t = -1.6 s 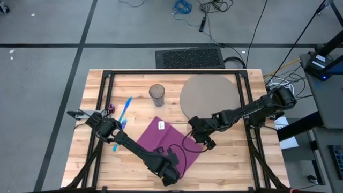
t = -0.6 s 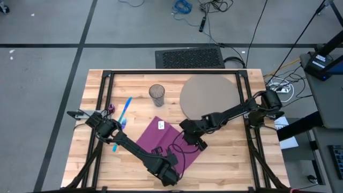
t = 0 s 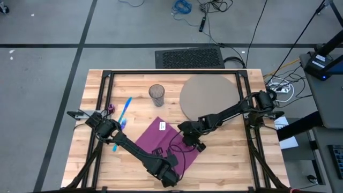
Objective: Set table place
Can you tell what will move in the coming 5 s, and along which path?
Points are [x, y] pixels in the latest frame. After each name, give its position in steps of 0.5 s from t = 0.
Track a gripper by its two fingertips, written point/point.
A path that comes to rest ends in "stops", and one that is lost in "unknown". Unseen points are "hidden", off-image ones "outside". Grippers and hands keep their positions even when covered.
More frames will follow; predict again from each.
purple cloth napkin: [167, 148] [170, 146] [172, 144] [178, 144] [181, 144] [183, 139] [185, 132] [180, 129] [174, 129] stops
robot's left gripper: [166, 165]/[166, 165] [165, 165]/[165, 165] [164, 158]/[164, 158] [167, 154]/[167, 154] [170, 149]/[170, 149] [172, 141]/[172, 141] [172, 138]/[172, 138] [158, 130]/[158, 130] [157, 127]/[157, 127] [156, 123]/[156, 123] [156, 126]/[156, 126]
robot's right gripper: [186, 145]/[185, 142] [187, 145]/[187, 145] [190, 140]/[190, 140] [191, 135]/[191, 135] [191, 133]/[191, 133] [193, 127]/[193, 127] [195, 115]/[195, 115] [191, 118]/[191, 118] [187, 122]/[187, 122] [186, 117]/[186, 117] [190, 120]/[190, 120]

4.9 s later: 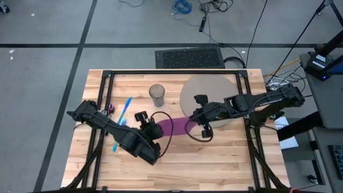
purple cloth napkin: [173, 127] [173, 133] [174, 139] [175, 136] [175, 134] [176, 131] [176, 128] [175, 131] stops
robot's left gripper: [156, 125]/[156, 125] [153, 134]/[153, 134] [154, 131]/[154, 131] [158, 124]/[158, 124] [161, 124]/[161, 124] [162, 127]/[162, 127] [161, 117]/[161, 117] [158, 126]/[159, 129] [161, 135]/[161, 138] [157, 128]/[158, 131] [156, 134]/[158, 137]
robot's right gripper: [189, 119]/[189, 119] [191, 127]/[191, 127] [192, 128]/[192, 128] [190, 118]/[190, 118] [193, 121]/[193, 121] [193, 123]/[193, 123] [189, 113]/[189, 113] [196, 127]/[195, 123] [198, 134]/[196, 129] [193, 137]/[192, 132] [190, 134]/[189, 130]

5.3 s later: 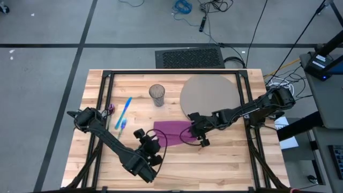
purple cloth napkin: [175, 133] [175, 133] [176, 135] [182, 140] stops
robot's left gripper: [156, 135]/[158, 138] [157, 137]/[159, 140] [157, 137]/[159, 140] [158, 138]/[160, 141] [161, 140]/[163, 143] [161, 143]/[163, 147] [170, 156]/[171, 160] [172, 156]/[173, 159] [171, 156]/[172, 159] [168, 155]/[169, 159] [167, 155]/[167, 159]
robot's right gripper: [190, 137]/[188, 133] [189, 137]/[188, 133] [189, 138]/[189, 138] [199, 136]/[199, 136] [195, 144]/[194, 142] [190, 146]/[188, 142] [188, 146]/[186, 142] [187, 145]/[185, 141] [187, 141]/[187, 141] [188, 142]/[188, 142] [191, 147]/[191, 147]

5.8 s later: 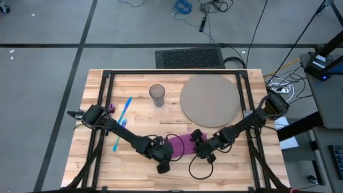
purple cloth napkin: [184, 145] [182, 145] [179, 145] [175, 146] [168, 147] [154, 149] [147, 150] [146, 151] [145, 149] [143, 144] [140, 138]
robot's left gripper: [166, 155]/[166, 159] [163, 154]/[163, 158] [163, 154]/[164, 157] [164, 143]/[165, 146] [151, 145]/[152, 148] [132, 153]/[134, 156] [149, 145]/[150, 148] [156, 141]/[157, 144] [148, 140]/[149, 143] [146, 132]/[147, 134] [139, 122]/[141, 124]
robot's right gripper: [194, 151]/[193, 150] [193, 155]/[190, 150] [192, 148]/[190, 144] [190, 151]/[188, 148] [188, 149]/[187, 146] [190, 151]/[188, 148] [191, 153]/[189, 150] [192, 156]/[191, 153] stops

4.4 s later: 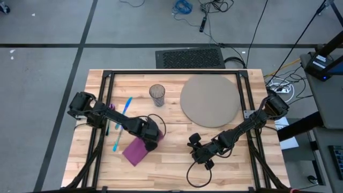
purple cloth napkin: [143, 145] [140, 139] [137, 132] stops
iridescent blue fork: [120, 134] [120, 134] [120, 134] [120, 134] [120, 134] [120, 134] [120, 134] [120, 134] [121, 135] [123, 134] [128, 132]
robot's left gripper: [147, 134]/[148, 136] [141, 122]/[143, 124] [137, 119]/[139, 121] [140, 126]/[142, 128] [132, 126]/[135, 128] [118, 131]/[124, 134] [119, 133]/[125, 136] [120, 133]/[124, 135] [122, 135]/[123, 135] [123, 134]/[123, 134] [131, 130]/[131, 130]

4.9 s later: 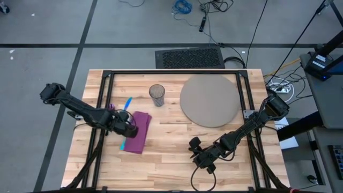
iridescent blue fork: [127, 132] [131, 130] [135, 128] stops
robot's left gripper: [128, 131]/[128, 131] [136, 127]/[136, 127] [136, 127]/[138, 127] [136, 126]/[140, 127] [141, 125]/[144, 127] [155, 128]/[157, 132] [160, 138]/[161, 142] [163, 142]/[164, 147] stops
robot's right gripper: [192, 161]/[191, 158] [192, 161]/[190, 158] [192, 161]/[190, 158] [192, 162]/[190, 159] [192, 160]/[191, 157] [201, 142]/[200, 138] [219, 133]/[219, 129] [218, 131]/[217, 128] [215, 131]/[214, 126] [214, 126]/[215, 121] [211, 120]/[212, 117]

